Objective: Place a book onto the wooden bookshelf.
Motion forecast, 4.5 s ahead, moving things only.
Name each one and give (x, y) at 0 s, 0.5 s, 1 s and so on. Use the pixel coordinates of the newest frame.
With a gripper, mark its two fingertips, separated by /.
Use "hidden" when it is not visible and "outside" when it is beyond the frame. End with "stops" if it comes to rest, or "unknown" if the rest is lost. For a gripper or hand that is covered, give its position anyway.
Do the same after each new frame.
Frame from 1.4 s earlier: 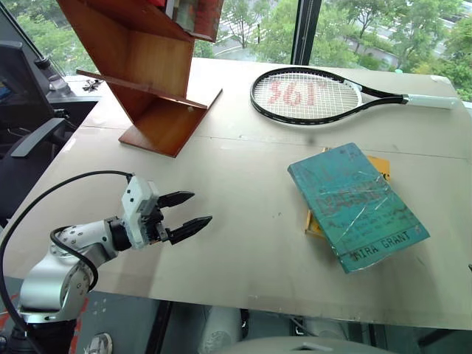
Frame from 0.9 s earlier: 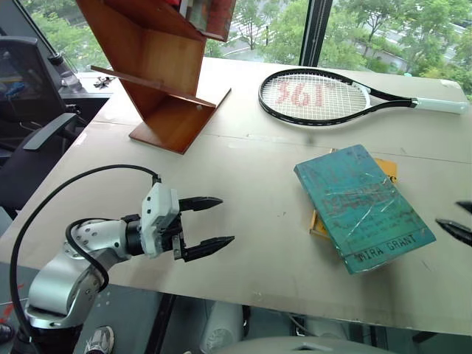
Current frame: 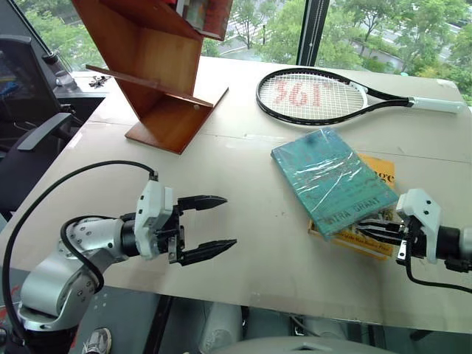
teal book: (334, 181) (333, 180) (333, 180) (335, 181) (292, 151) (221, 105) (150, 58) (142, 71) stops
left gripper: (228, 200)/(237, 240) (253, 196)/(258, 205) (297, 169)/(295, 185) (312, 169)/(308, 180) (275, 143)/(271, 153) (212, 97)/(209, 110) (150, 51)/(147, 67) (141, 65)/(147, 89) (190, 131)/(201, 153) (225, 170)/(238, 186)
right gripper: (358, 223)/(355, 228) (393, 200)/(378, 230) (425, 201)/(404, 240) (432, 204)/(407, 241) (416, 188)/(392, 226) (396, 159)/(373, 200) (376, 129)/(355, 174) (373, 142)/(351, 185) (382, 146)/(360, 188) (390, 150)/(367, 190)

